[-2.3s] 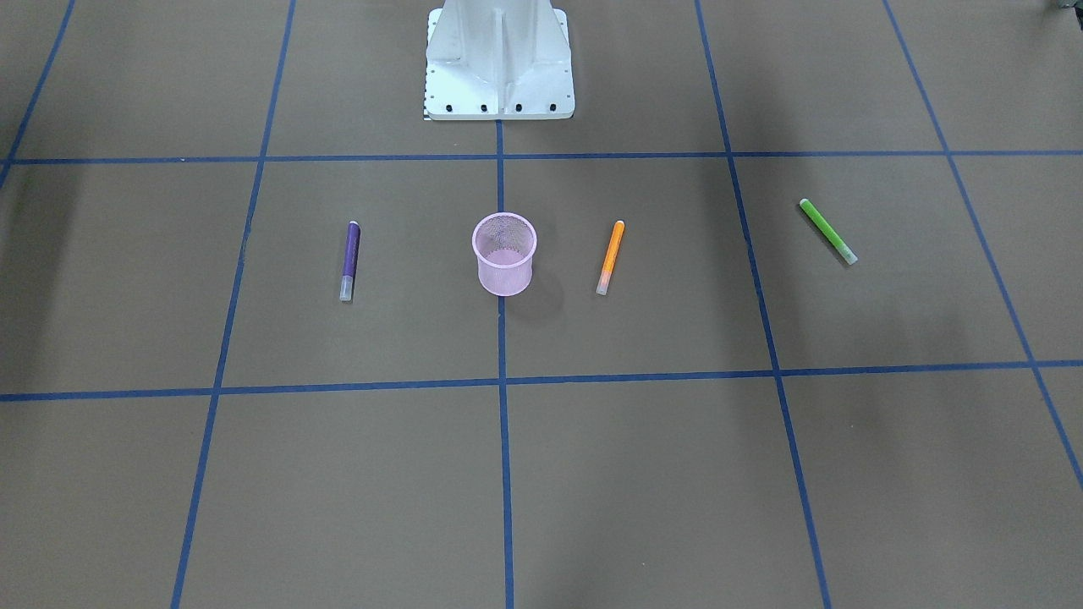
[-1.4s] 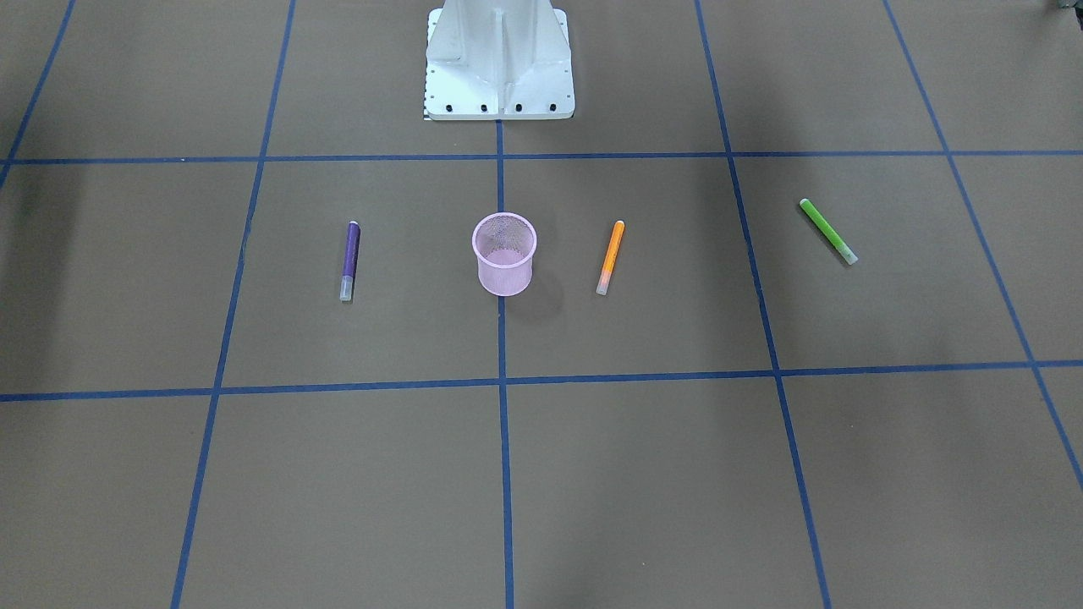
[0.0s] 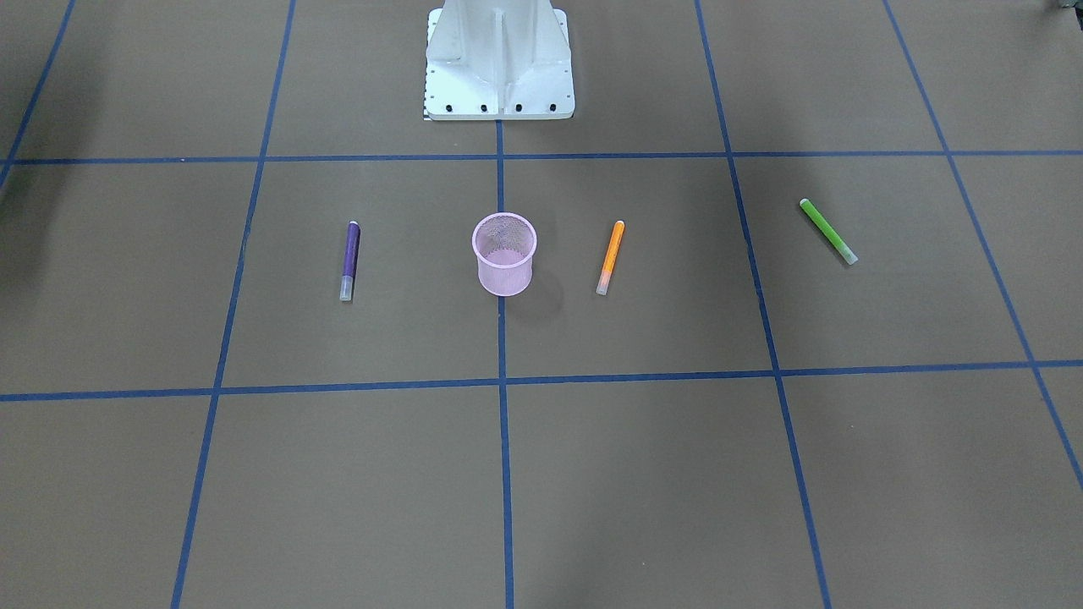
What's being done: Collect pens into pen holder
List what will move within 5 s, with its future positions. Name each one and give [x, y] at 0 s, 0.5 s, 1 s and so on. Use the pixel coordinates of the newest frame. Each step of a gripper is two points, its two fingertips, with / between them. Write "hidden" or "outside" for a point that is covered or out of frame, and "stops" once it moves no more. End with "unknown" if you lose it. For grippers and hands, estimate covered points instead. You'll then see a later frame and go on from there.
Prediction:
yellow highlighter pen: hidden hidden hidden hidden hidden hidden hidden hidden [67, 290] [249, 269] [421, 249]
robot's left gripper: outside outside outside outside outside outside outside outside outside [1070, 236]/[1000, 196] [1010, 240]/[946, 199]
robot's right gripper: outside outside outside outside outside outside outside outside [42, 328]/[30, 335] [211, 303]/[201, 313] [435, 241]/[427, 251]

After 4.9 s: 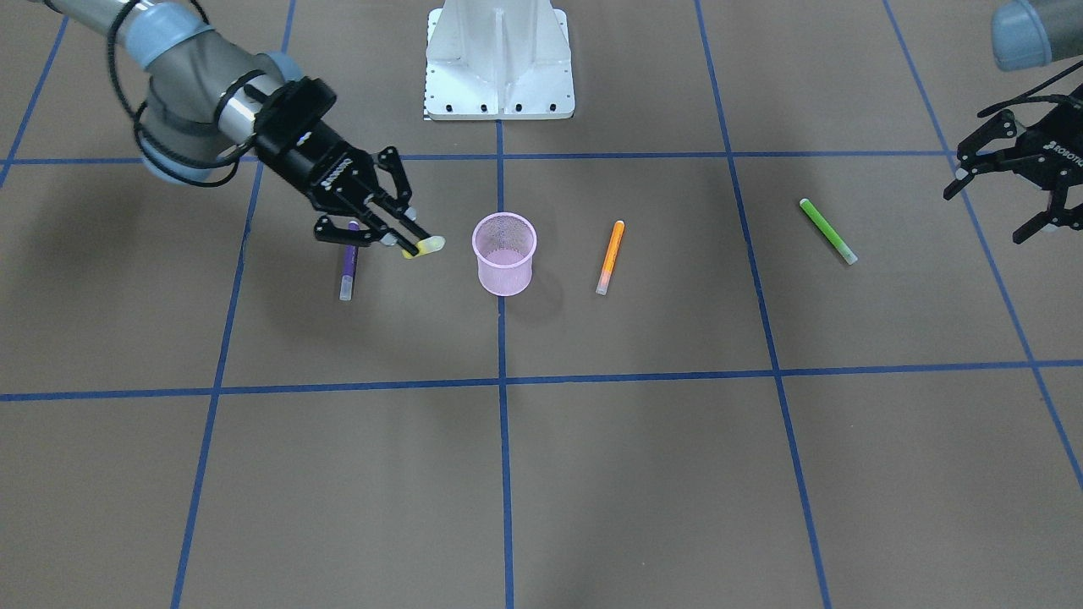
yellow highlighter pen: [411, 250] [502, 237] [519, 238] [514, 245] stops
robot's left gripper: [1013, 240]/[949, 199] [1001, 240]/[938, 200] [1000, 240]/[937, 200] [1000, 241]/[938, 201] [999, 241]/[938, 210] [955, 243]/[900, 234] [899, 239]/[848, 243] [870, 234]/[824, 244] [855, 240]/[825, 248] [847, 242]/[829, 247] [846, 243]/[830, 247]
robot's right gripper: [419, 247]/[411, 257] [514, 230]/[507, 239] [539, 220]/[528, 232] [553, 189]/[512, 234] [534, 216]/[478, 260] [404, 288]/[333, 315] [193, 330]/[108, 348] [103, 332]/[14, 349] stops

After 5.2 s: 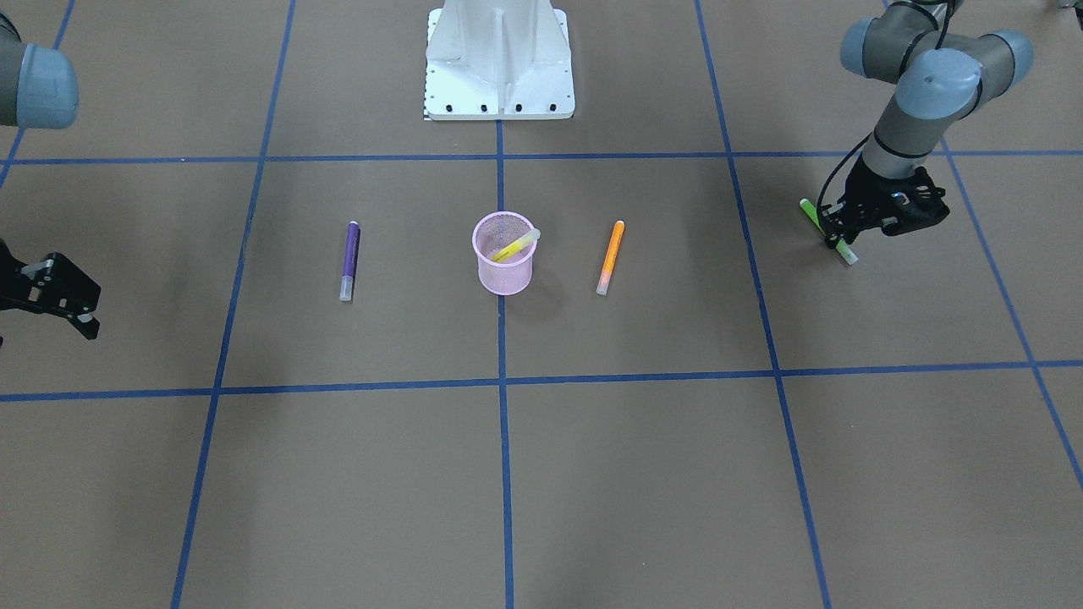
green highlighter pen: [828, 232] [829, 232] [819, 232] [791, 234] [683, 231] [574, 201] [527, 219] [518, 226] [508, 243] [503, 253] [503, 255]
robot's left gripper: [845, 242]/[829, 246] [841, 241]/[827, 245] [834, 241]/[825, 243] [803, 252]/[793, 251] [689, 255]/[677, 250] [557, 212]/[546, 203] [514, 236]/[504, 227] [506, 241]/[497, 232] [497, 235]/[487, 226] [508, 245]/[470, 211] [530, 255]/[478, 210]

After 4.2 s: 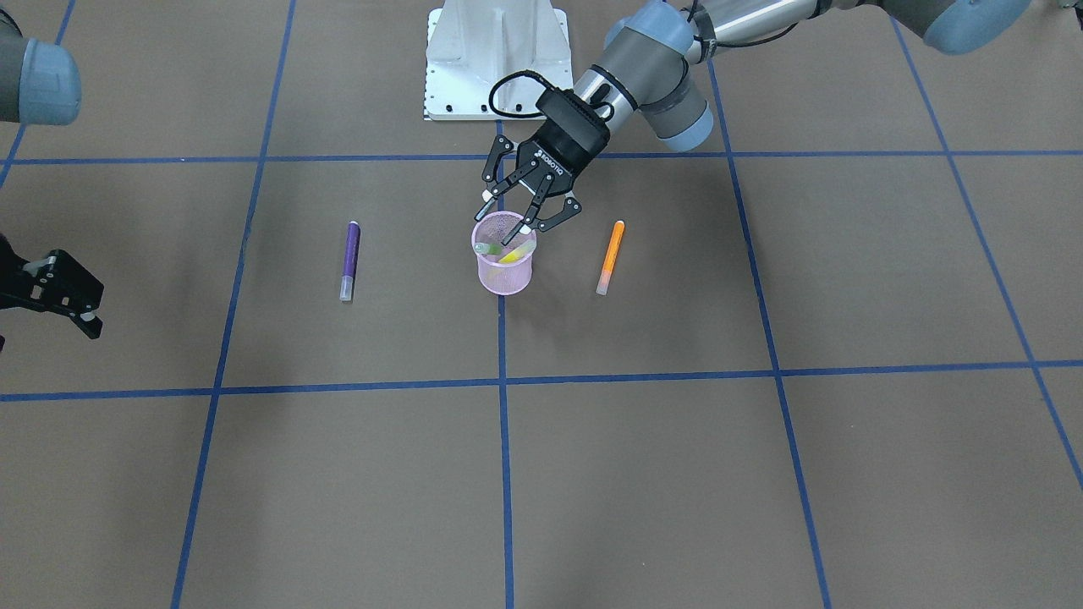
robot's left gripper: [498, 240]/[479, 223] [518, 245]/[467, 199] [551, 276]/[498, 234] [627, 313]/[573, 281] [662, 307]/[607, 288] [639, 279]/[586, 262] [619, 262]/[579, 249] [609, 260]/[590, 255] stops
robot's right gripper: [96, 334]/[5, 350] [101, 334]/[10, 351] [129, 326]/[38, 345] [149, 322]/[61, 342] stops

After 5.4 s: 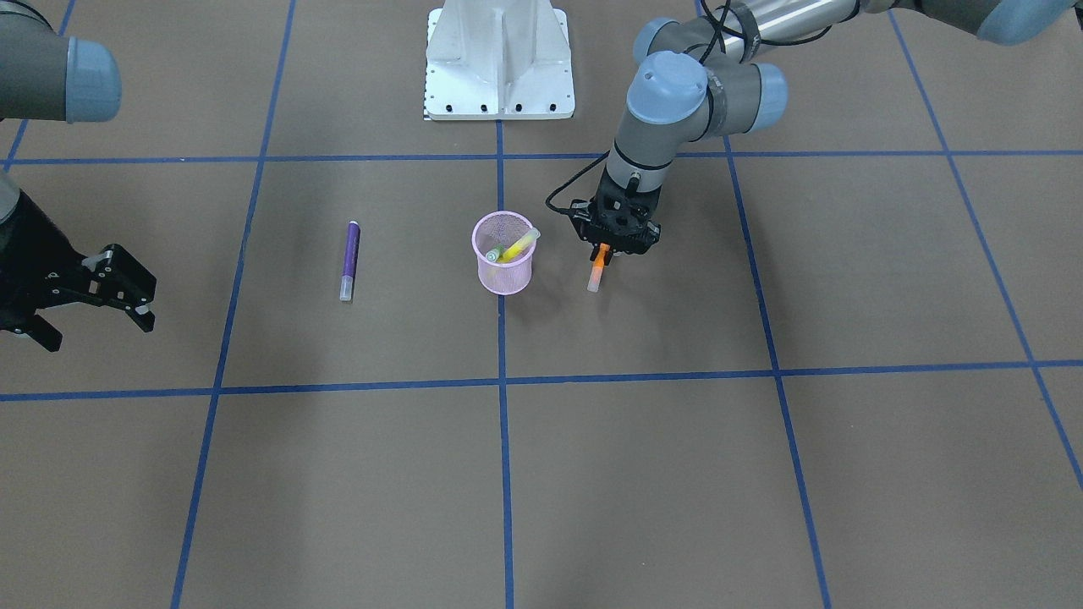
orange highlighter pen: [602, 252] [573, 234] [524, 214] [507, 217] [502, 229] [498, 239] stops
robot's left gripper: [604, 260]/[594, 257] [577, 248]/[566, 243] [515, 227]/[505, 219] [492, 218]/[482, 209] [492, 231]/[482, 222] [493, 239]/[481, 228] [511, 244]/[464, 201] [534, 242]/[479, 201] [623, 252]/[563, 222] [667, 237]/[603, 213] [674, 242]/[608, 221]
robot's right gripper: [149, 327]/[63, 346] [149, 326]/[63, 345] [149, 326]/[63, 345] [149, 327]/[63, 345] [149, 327]/[63, 345] [149, 327]/[63, 346] [149, 327]/[62, 345] [169, 322]/[84, 339] [253, 300]/[176, 312] [339, 282]/[271, 286] [355, 279]/[292, 280]

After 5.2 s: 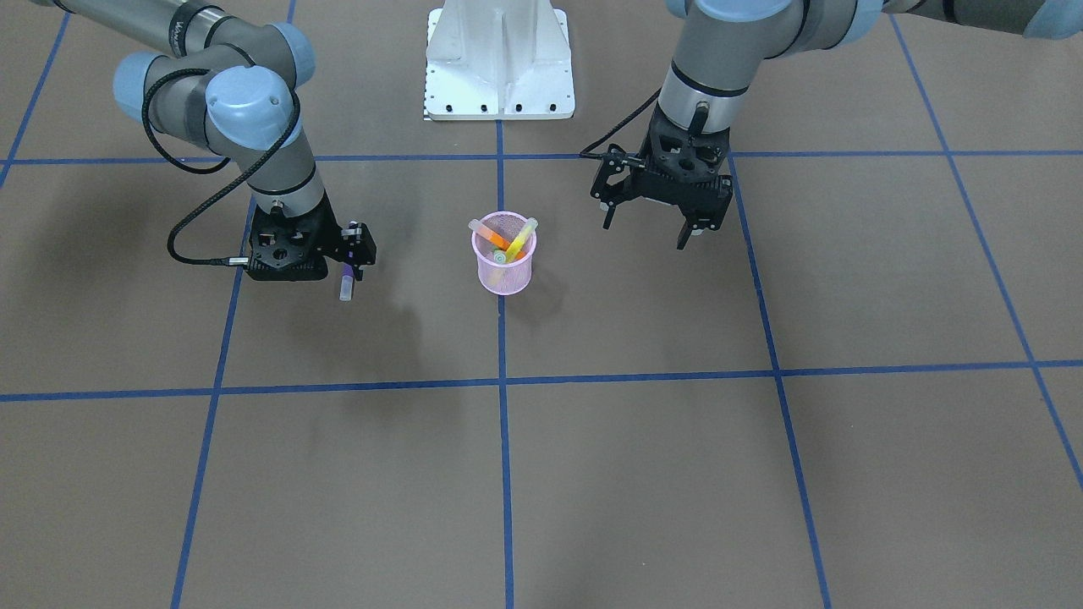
purple highlighter pen: [350, 261] [350, 261] [350, 261] [350, 261] [350, 261] [350, 261] [352, 263] [356, 267] [384, 264] [428, 248] [462, 223]
robot's left gripper: [676, 244]/[609, 225] [676, 245]/[608, 226] [674, 246]/[607, 227] [671, 246]/[604, 227] [672, 246]/[605, 227] [672, 246]/[604, 227] [671, 246]/[604, 227] [671, 246]/[604, 227] [671, 246]/[605, 226] [722, 257]/[660, 228] [795, 266]/[737, 230]
robot's right gripper: [358, 277]/[297, 278] [367, 269]/[318, 270] [360, 268]/[326, 269] [358, 268]/[333, 268] [362, 264]/[338, 264] [361, 262]/[339, 262] [356, 261]/[345, 262] [358, 265]/[347, 265] [382, 276]/[370, 278] [435, 262]/[423, 267] [490, 223]/[479, 229]

